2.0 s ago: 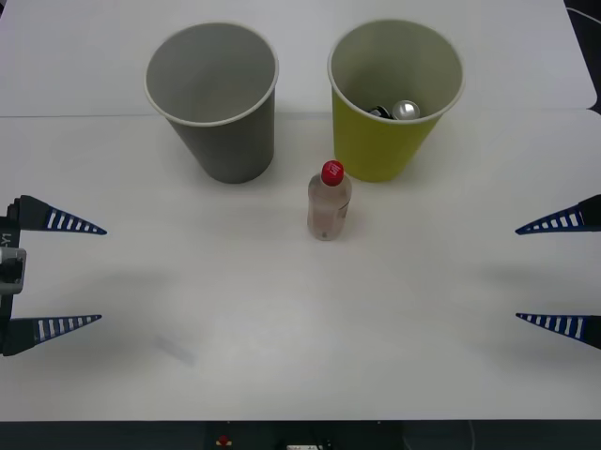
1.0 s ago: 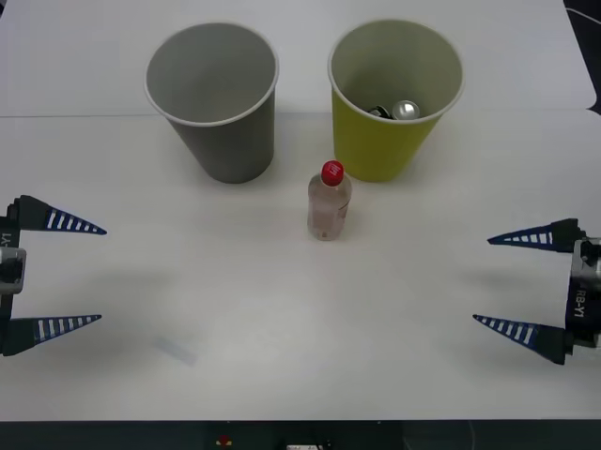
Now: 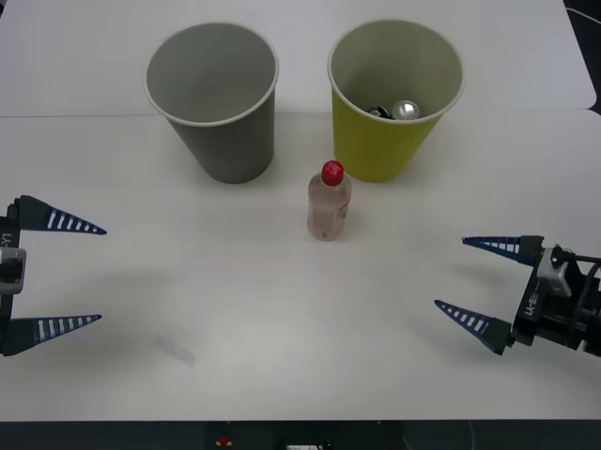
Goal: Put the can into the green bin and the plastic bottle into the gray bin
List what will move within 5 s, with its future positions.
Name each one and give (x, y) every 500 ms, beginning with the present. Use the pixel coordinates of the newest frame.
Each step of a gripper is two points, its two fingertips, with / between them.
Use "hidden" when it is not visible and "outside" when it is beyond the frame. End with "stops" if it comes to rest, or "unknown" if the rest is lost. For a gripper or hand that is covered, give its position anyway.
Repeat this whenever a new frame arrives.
pink plastic bottle with red cap: (329, 202) (329, 202) (329, 202) (329, 202) (329, 202) (329, 202) (328, 202) (325, 204) (323, 206) (328, 209) (350, 215)
robot's right gripper: (440, 300)/(465, 243) (409, 290)/(435, 238) (380, 272)/(409, 223) (358, 252)/(389, 204) (340, 235)/(372, 188) (322, 224)/(354, 179) (306, 220)/(339, 174) (301, 214)/(331, 172) (307, 199)/(315, 189) (308, 203)/(316, 193) (328, 209)/(335, 198)

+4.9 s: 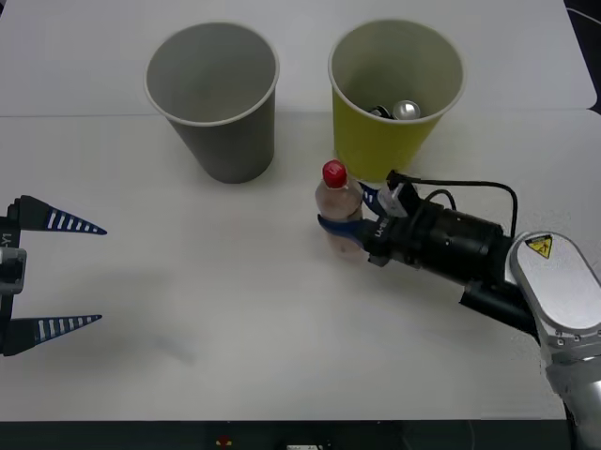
pink plastic bottle with red cap: (342, 213) (373, 222) (399, 229) (385, 192) (354, 137) (322, 75) (279, 30) (241, 6) (217, 0) (200, 2) (204, 41)
robot's right gripper: (322, 206)/(329, 195) (353, 219)/(359, 207) (379, 225)/(386, 212) (361, 192)/(370, 180) (329, 140)/(339, 127) (298, 71)/(308, 57) (253, 20)/(264, 7) outside outside outside outside

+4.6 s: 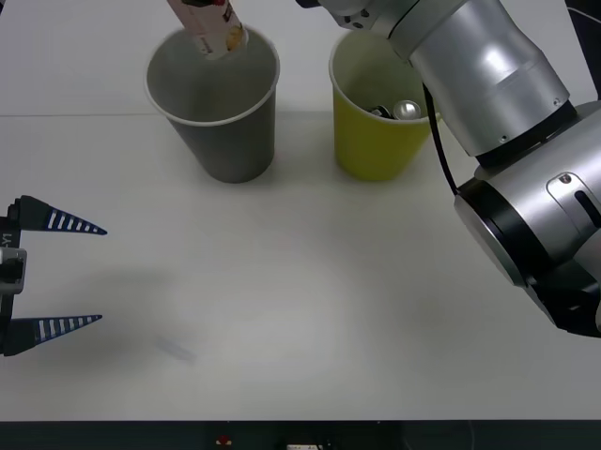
pink plastic bottle with red cap: (197, 2) (206, 50) (214, 99) (214, 116) stops
robot's right gripper: outside outside outside outside outside (215, 42)/outside (264, 112)/(309, 40) (290, 173)/(329, 105) (336, 222)/(365, 153) (384, 262)/(403, 190) (419, 281)/(431, 208)

